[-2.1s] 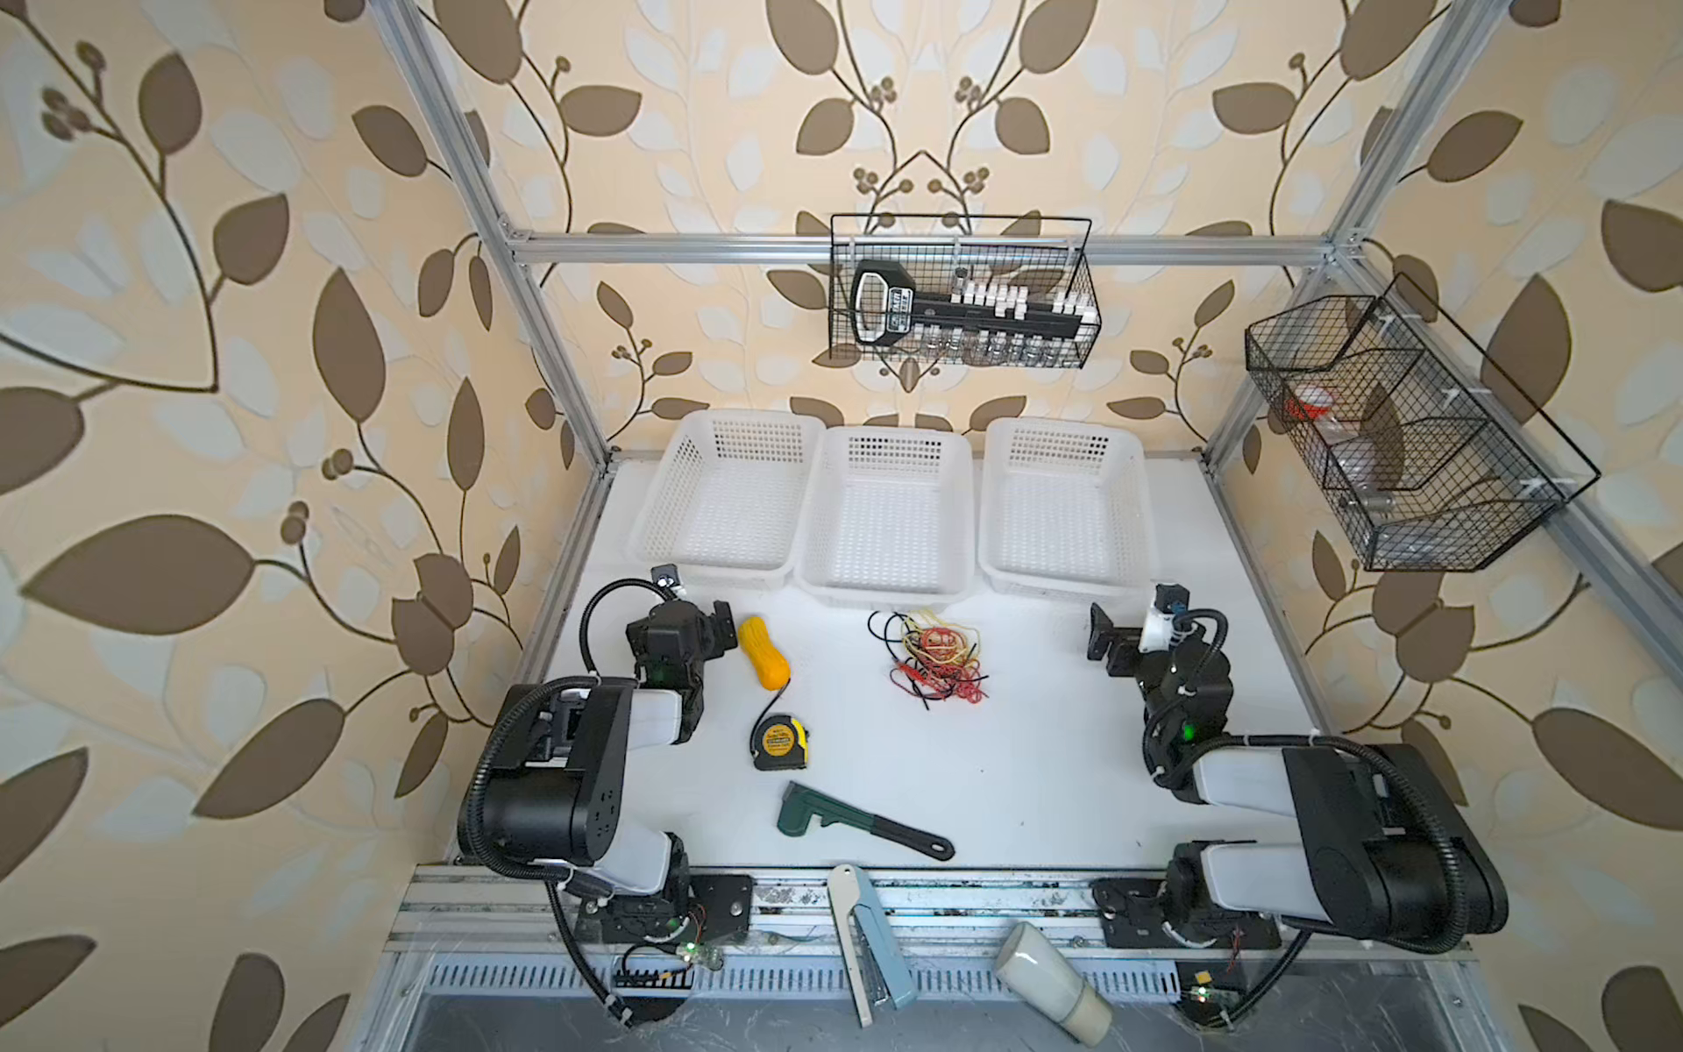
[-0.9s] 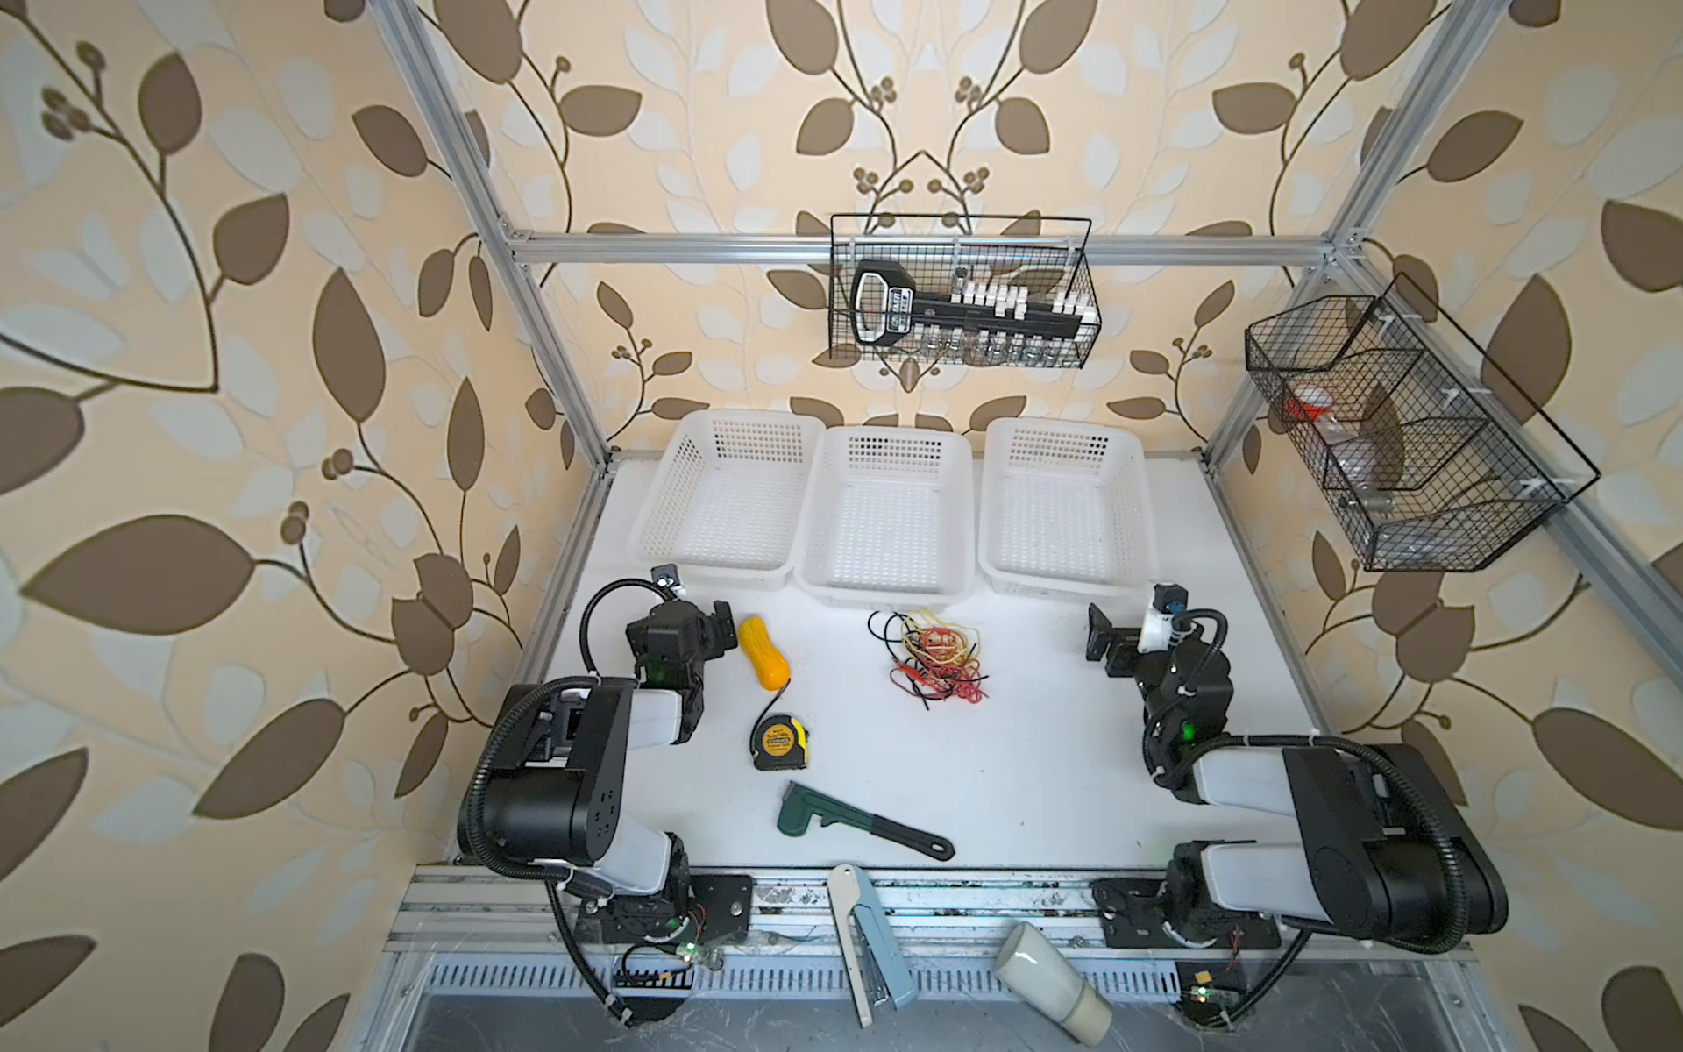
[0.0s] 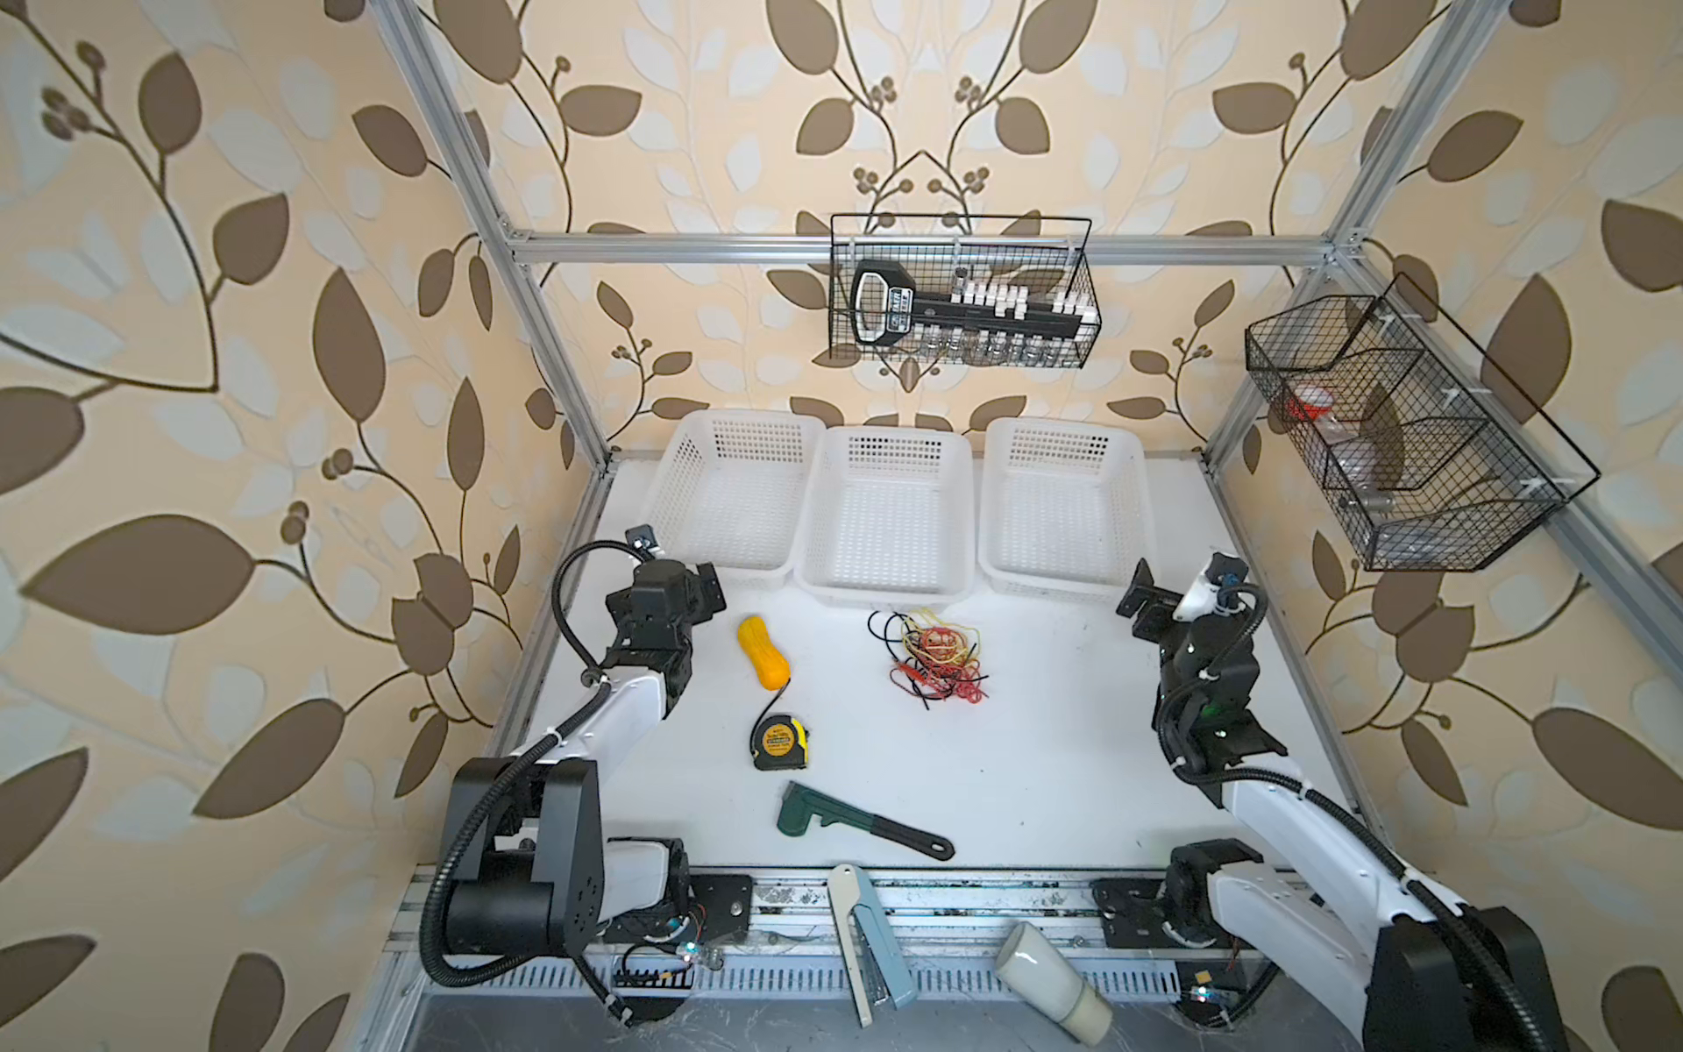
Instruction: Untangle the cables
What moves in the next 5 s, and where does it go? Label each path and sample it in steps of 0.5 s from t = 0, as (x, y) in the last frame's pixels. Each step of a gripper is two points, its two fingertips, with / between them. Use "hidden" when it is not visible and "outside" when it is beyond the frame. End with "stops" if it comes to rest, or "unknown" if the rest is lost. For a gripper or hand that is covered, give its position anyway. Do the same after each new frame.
yellow cable: (936, 642) (936, 642) (936, 642) (937, 642) (936, 641) (922, 623) (921, 606) (924, 591) (913, 589) stops
robot's left gripper: (636, 592)/(701, 572) (712, 606)/(775, 586) (790, 638)/(852, 630) (818, 647)/(877, 648) (831, 648)/(888, 652) (833, 643)/(890, 647) (827, 630)/(885, 635) (831, 632)/(886, 645) (865, 618)/(917, 643) (867, 606)/(914, 625) (898, 615)/(900, 616)
robot's right gripper: (1144, 563)/(1216, 584) (1143, 577)/(1201, 610) (1013, 628)/(1060, 628) (975, 636)/(1006, 632) (974, 638)/(975, 638) (960, 610)/(961, 609) (959, 594)/(960, 594) (959, 578)/(960, 578) (944, 577)/(945, 576) stops

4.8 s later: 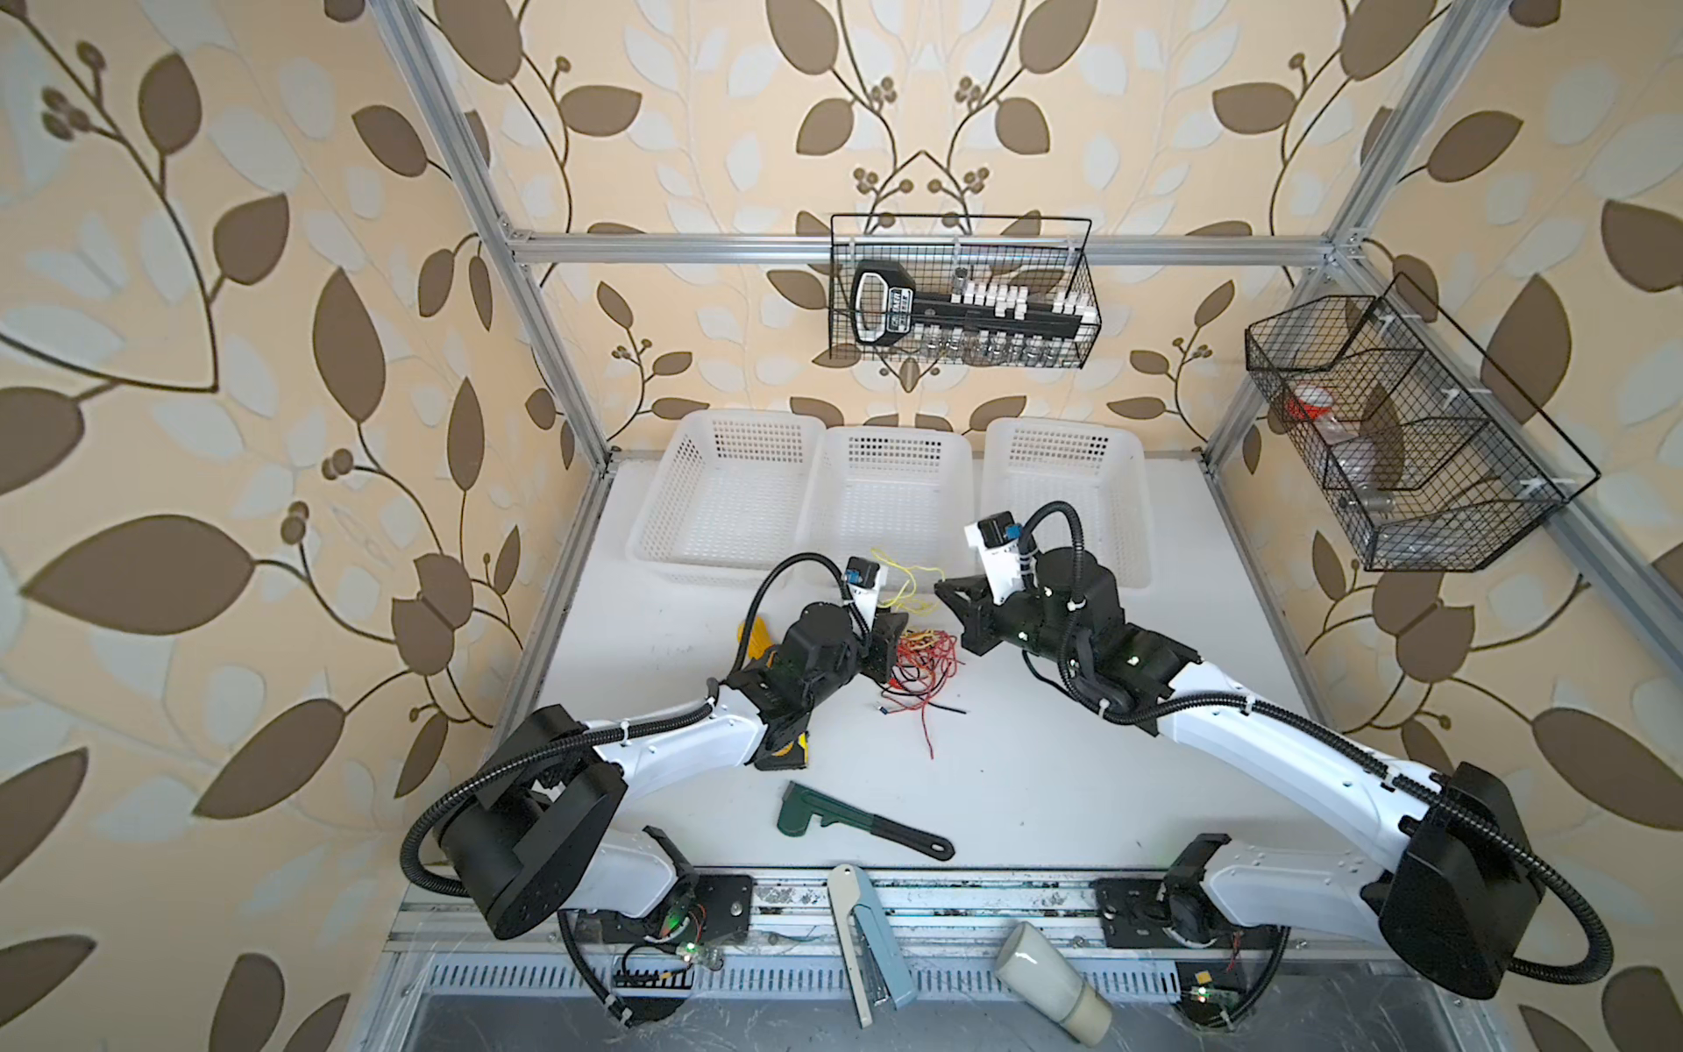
yellow cable: (910, 586) (910, 594) (928, 594) (968, 544) (1049, 531) (1043, 555) stops
black cable: (915, 671) (915, 673) (915, 679) (913, 686) (907, 686) (905, 688) (899, 693) (899, 692) (901, 689) (892, 696) (891, 703)
robot's right gripper: (937, 588)/(937, 587) (939, 597)/(940, 597) (968, 596)/(968, 596) (1010, 554)/(1010, 554) (1084, 550)/(1085, 550) (1076, 544)/(1095, 550) (1009, 573)/(1028, 570) (939, 664)/(955, 651) (925, 658)/(944, 645) (912, 646)/(922, 638) (933, 638)/(934, 637)

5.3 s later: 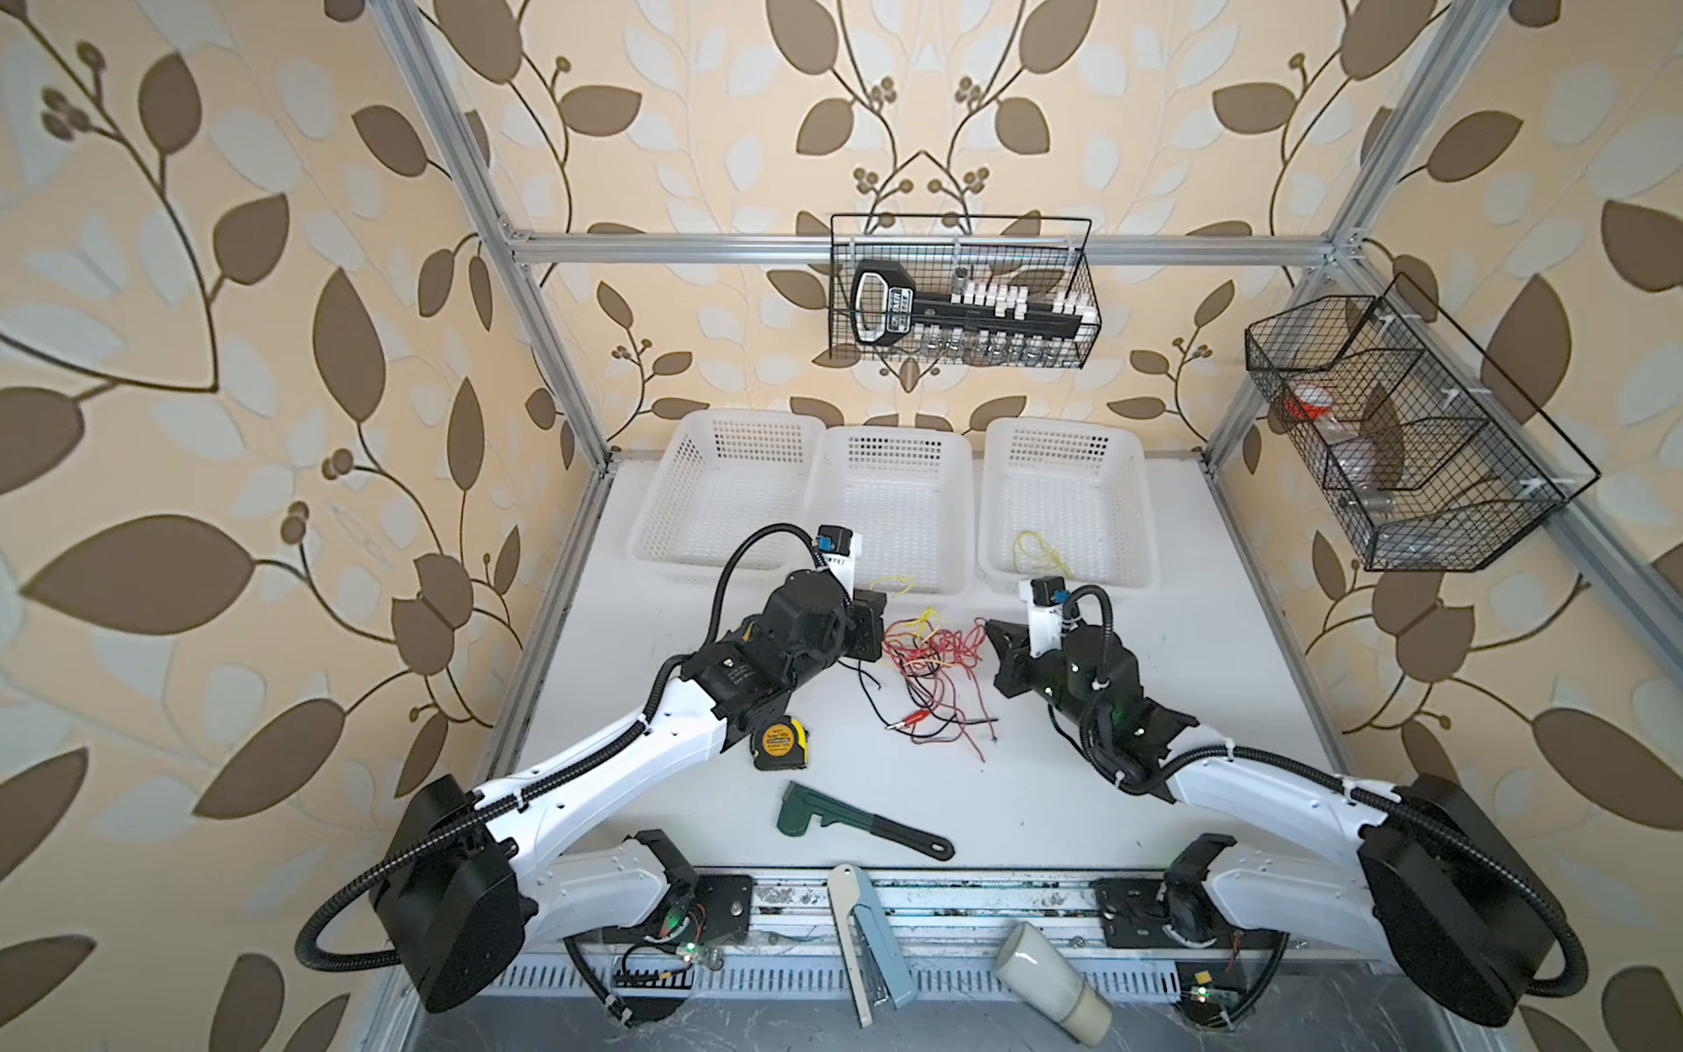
yellow cable: (905, 610) (885, 608) (889, 610) (911, 609) (927, 600) (948, 586) (1028, 522) (1037, 543) (1044, 550) stops
black cable: (926, 689) (957, 658) (969, 663) stops
black cable: (907, 697) (969, 671) (985, 671) stops
red cable with clip: (939, 668) (1008, 653) (1007, 668) stops
robot's left gripper: (879, 597)/(882, 597) (844, 597)/(847, 597) (862, 597)/(864, 598) (899, 610)/(901, 611) (915, 609)/(917, 610) (881, 605)/(938, 630) (874, 606)/(932, 631) (869, 618)/(929, 640) (870, 633)/(929, 654) (901, 638)/(949, 651) (954, 636)/(985, 647)
robot's right gripper: (988, 626)/(988, 625) (1079, 620)/(1080, 620) (1015, 639)/(1020, 637) (966, 623)/(982, 610) (944, 629)/(945, 629) (967, 595)/(968, 594) (1059, 518)/(1060, 518) (1062, 530)/(1084, 533) (1058, 526)/(1083, 528) (1010, 601)/(1033, 599) (1014, 606)/(1037, 605)

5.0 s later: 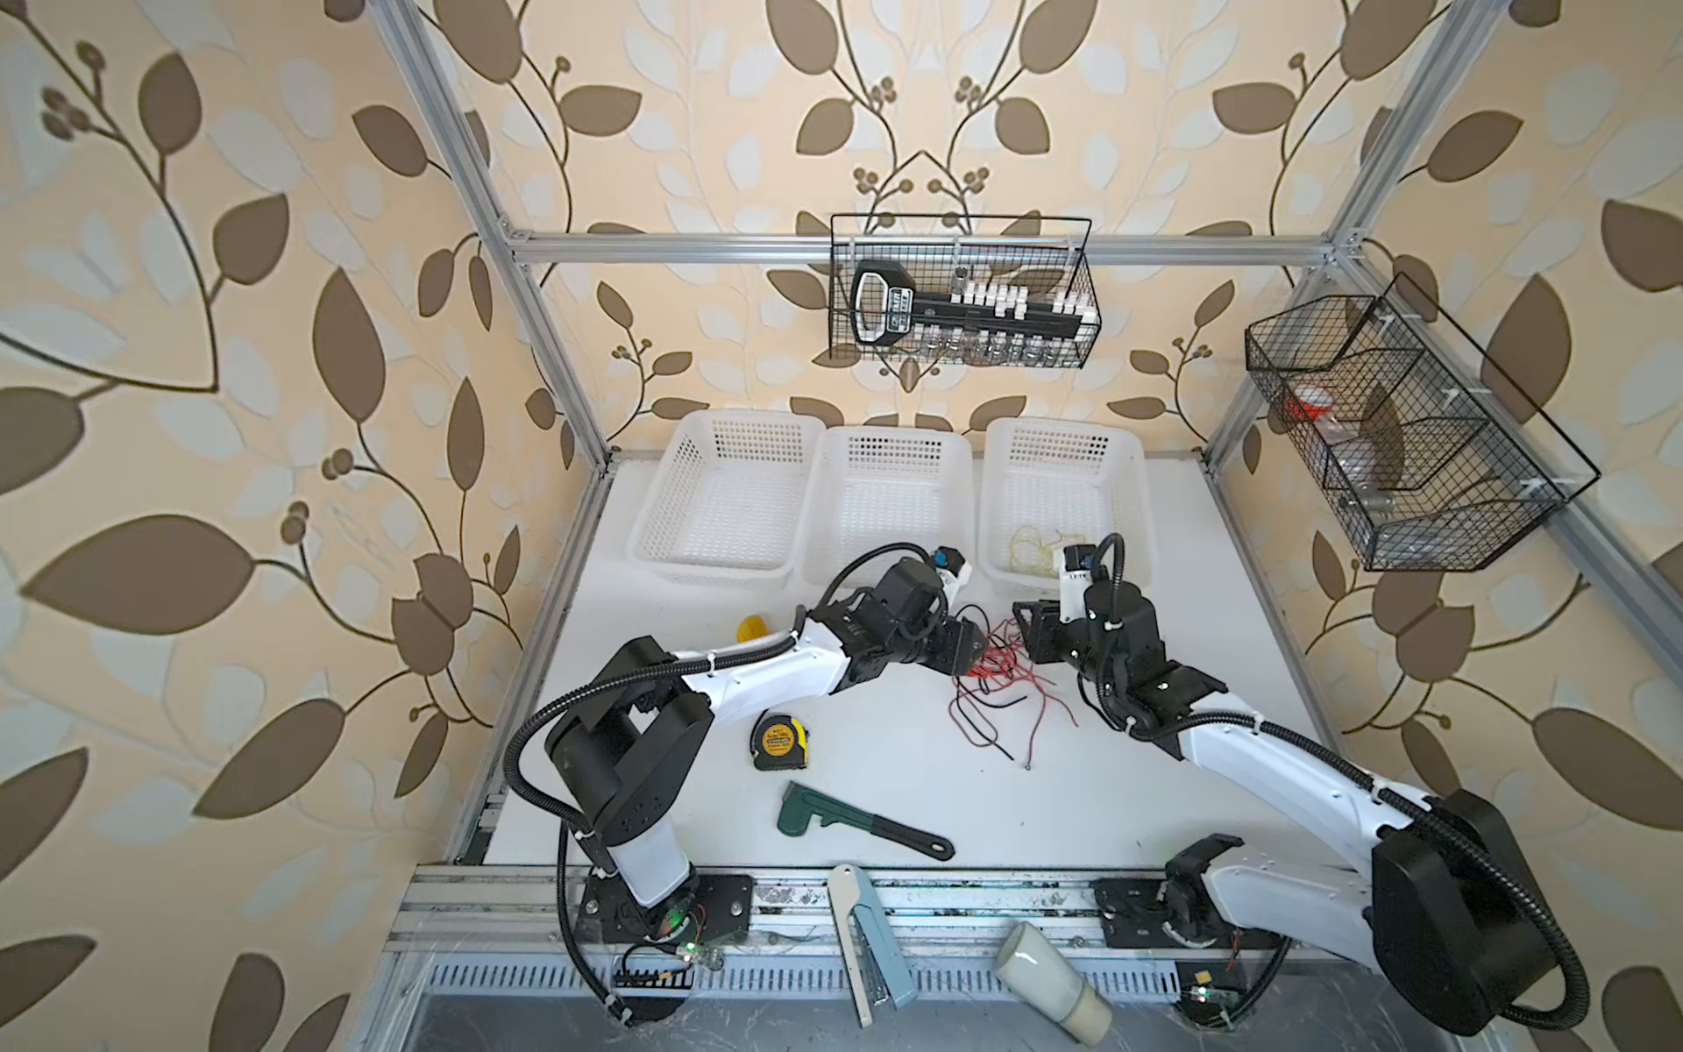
black cable: (968, 668) (968, 668) (974, 662) (976, 648) (972, 642) (968, 639) (962, 630) (957, 619) (964, 629) (970, 642) (945, 639)
black cable: (984, 663) (984, 663) (986, 665) (969, 665) (954, 666) (941, 668) (912, 673) (914, 671) (908, 676) (898, 681) (894, 672)
red cable with clip: (1005, 676) (1005, 676) (1002, 680) (996, 683) (992, 687) (989, 691) (976, 688) stops
robot's left gripper: (956, 636)/(987, 647) (962, 652)/(972, 656) (970, 649)/(972, 650) (976, 596)/(978, 597) (962, 577)/(965, 579) (962, 575)/(964, 577) (954, 570)/(956, 571) (937, 585)/(939, 586) (936, 591)/(943, 596) (940, 602)/(953, 611) (918, 603)/(948, 622)
robot's right gripper: (1016, 607)/(1038, 605) (1021, 614)/(1043, 613) (1019, 615)/(1040, 614) (1017, 619)/(1039, 619) (995, 624)/(1015, 618) (954, 641)/(972, 631) (955, 613)/(956, 613) (949, 558)/(949, 557) (929, 581)/(930, 581) stops

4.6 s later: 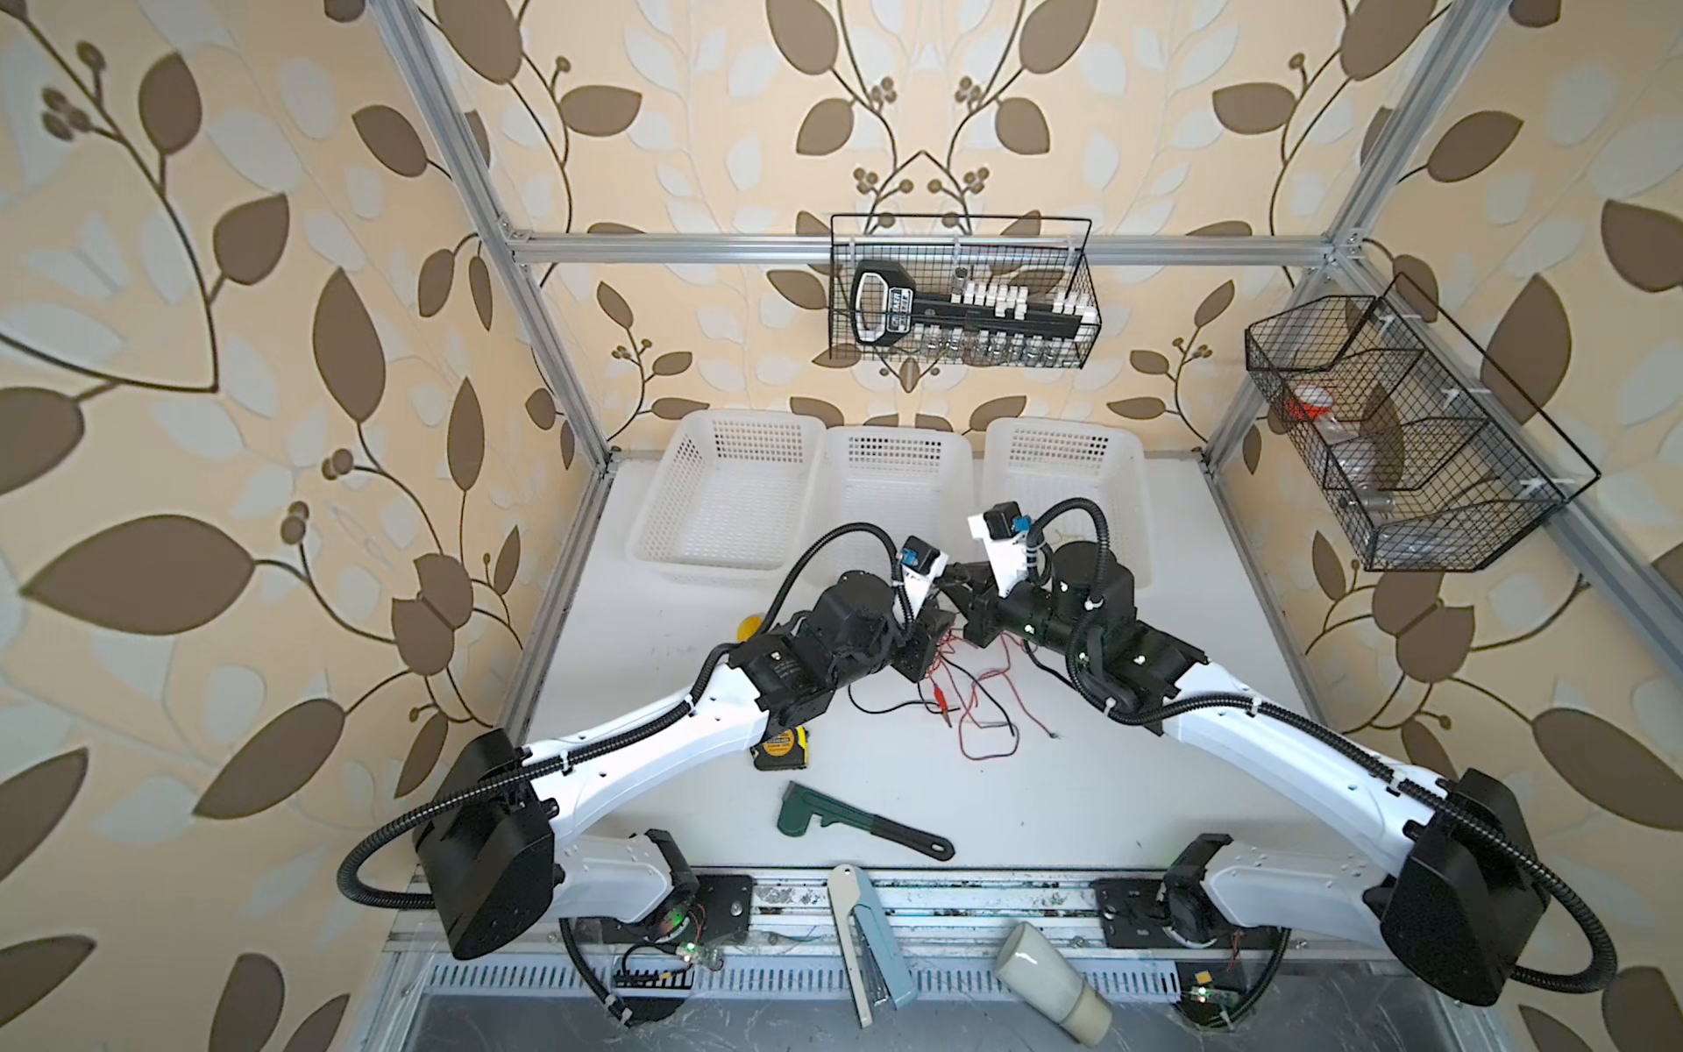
black cable: (968, 642) (941, 639) (931, 621) (933, 591) (937, 541) (934, 528) (931, 505) (919, 489) (903, 508) stops
robot's left gripper: (935, 607)/(953, 618) (914, 601)/(946, 621) (902, 590)/(937, 609) (902, 597)/(937, 617) (892, 595)/(935, 618) (890, 597)/(934, 621) (875, 598)/(920, 621) (862, 607)/(908, 630) (857, 613)/(904, 636) (859, 625)/(905, 648) (879, 642)/(917, 661)
robot's right gripper: (933, 573)/(933, 573) (932, 577)/(933, 577) (946, 575)/(946, 575) (974, 544)/(975, 543) (981, 495)/(982, 494) (979, 479)/(980, 478) (972, 464)/(973, 464) (947, 445)/(948, 445) (931, 476)/(942, 474) (936, 497)/(952, 494) (975, 546)/(991, 543)

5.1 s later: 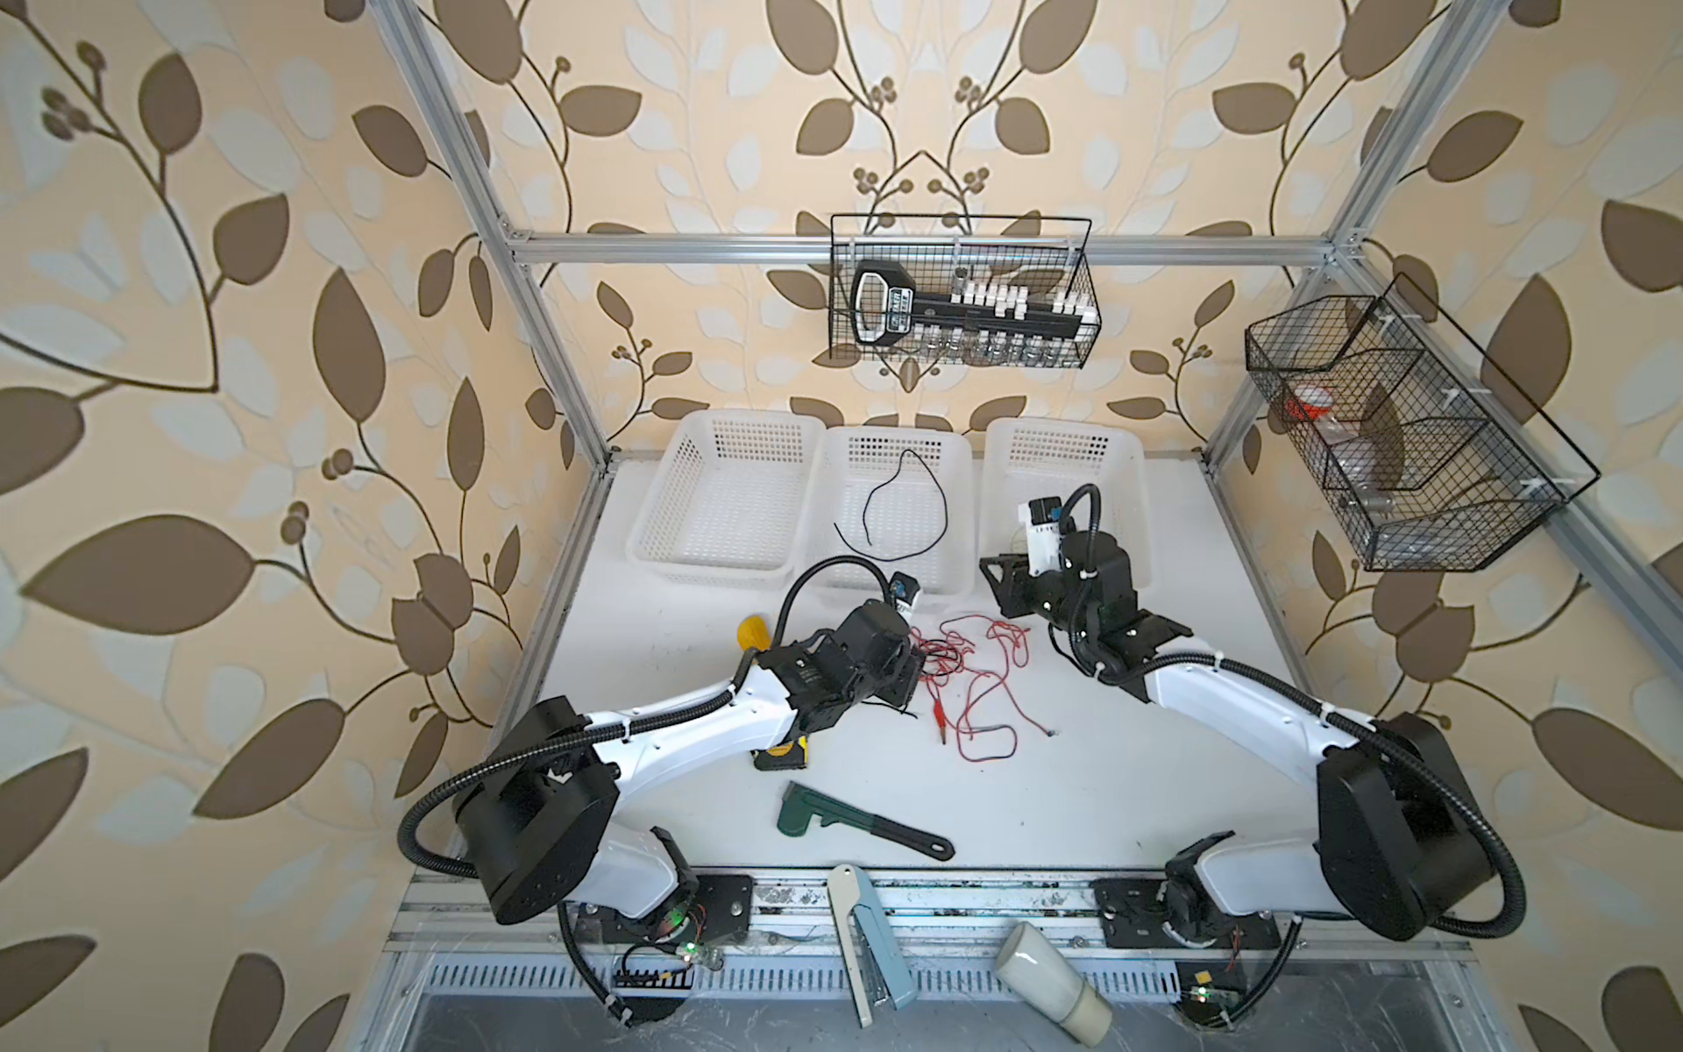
robot's left gripper: (885, 641)/(923, 661) (908, 653)/(935, 668) (921, 663)/(930, 668) (932, 648)/(934, 650) (932, 605)/(934, 607) (932, 613)/(934, 614) stops
robot's right gripper: (982, 562)/(998, 559) (1003, 594)/(1020, 592) (1004, 596)/(1022, 594) (1000, 602)/(1016, 600) (993, 609)/(1009, 608) (961, 632)/(975, 625) (957, 622)/(969, 615) (949, 619)/(959, 614) (955, 613)/(956, 613) (952, 625)/(963, 618) (947, 626)/(960, 617)

